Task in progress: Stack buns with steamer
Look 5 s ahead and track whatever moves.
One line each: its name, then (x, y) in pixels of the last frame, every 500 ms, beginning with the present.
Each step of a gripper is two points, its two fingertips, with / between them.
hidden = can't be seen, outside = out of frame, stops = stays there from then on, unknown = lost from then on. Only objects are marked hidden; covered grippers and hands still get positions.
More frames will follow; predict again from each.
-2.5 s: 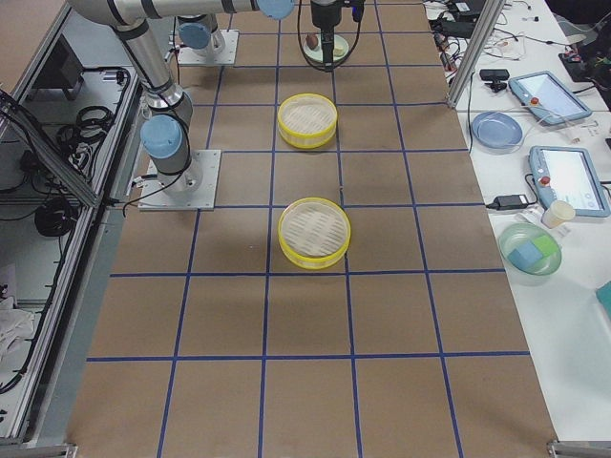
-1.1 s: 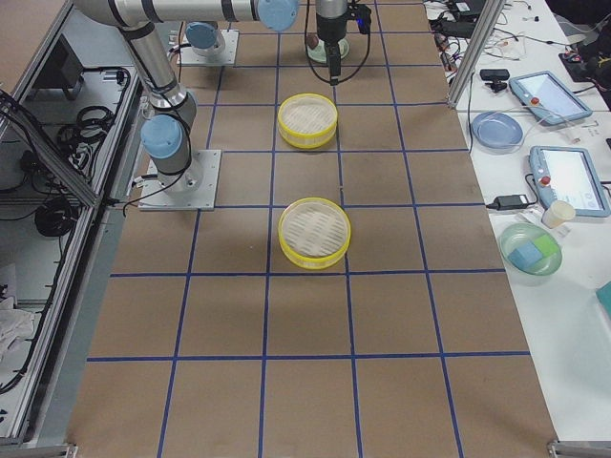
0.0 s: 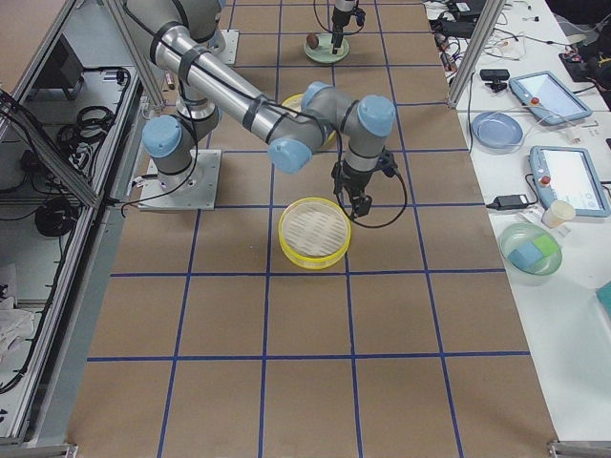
yellow steamer tray: (314, 233) (314, 233) (314, 233) (314, 233) (313, 231) (314, 210) (314, 189) (315, 167) (317, 146) (315, 127) (310, 111)
robot's left gripper: (334, 44)/(335, 54) (335, 49)/(335, 55) (339, 46)/(339, 47) (344, 42)/(345, 43) (331, 64)/(332, 65) (319, 90)/(319, 91) (308, 103)/(311, 108) (305, 97)/(313, 110) (309, 89)/(316, 102) (324, 57)/(330, 72) (335, 19)/(338, 33)
robot's right gripper: (336, 183)/(349, 207) (338, 232)/(357, 255) (330, 245)/(347, 267) (331, 255)/(338, 264) (332, 258)/(334, 260) (332, 246)/(334, 248) (334, 210)/(335, 212) (337, 170)/(338, 172) (336, 161)/(337, 163) (328, 147)/(329, 149) (318, 127)/(319, 128)

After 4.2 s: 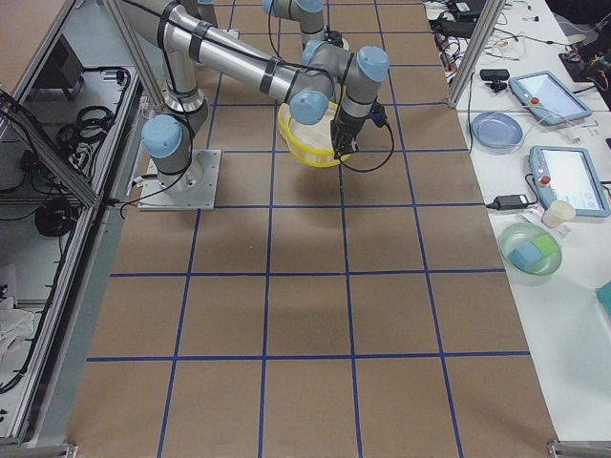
yellow steamer tray: (318, 136) (313, 120) (309, 108) stops
robot's left gripper: (316, 77)/(322, 91) (330, 41)/(334, 55) (337, 8)/(340, 21) (335, 10)/(337, 22) (325, 31)/(327, 41) (316, 36)/(318, 47) (314, 40)/(316, 51) (317, 40)/(318, 44) (329, 30)/(329, 32) (330, 15)/(330, 16) (322, 18)/(322, 20)
robot's right gripper: (335, 156)/(336, 158) (323, 136)/(324, 138) (318, 123)/(318, 124) (318, 121)/(318, 123) (316, 126)/(317, 127) (318, 126)/(318, 128) (317, 127)/(317, 128) (316, 127)/(316, 129) (315, 127)/(316, 130) (320, 107)/(326, 123) (325, 68)/(330, 86)

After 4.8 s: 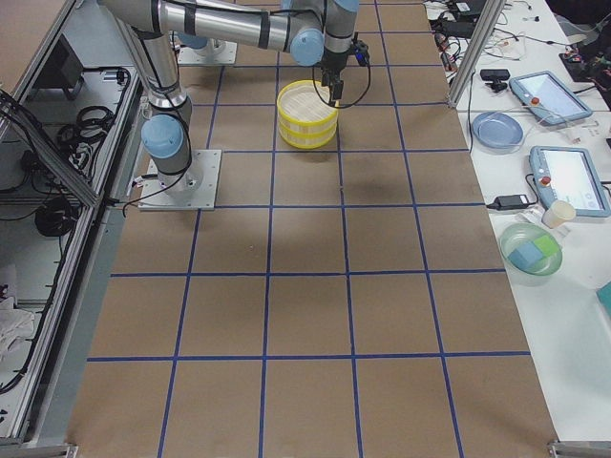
brown bun: hidden hidden hidden (309, 87) (315, 91) (322, 95) (327, 97) stops
robot's left gripper: (327, 12)/(327, 13) (316, 35)/(317, 36) (309, 69)/(310, 70) (308, 85)/(312, 90) (306, 78)/(314, 91) (316, 49)/(321, 62) outside/(323, 4) outside stops
robot's right gripper: (324, 87)/(330, 105) (325, 46)/(328, 65) (325, 35)/(325, 53) (329, 36)/(328, 54) stops

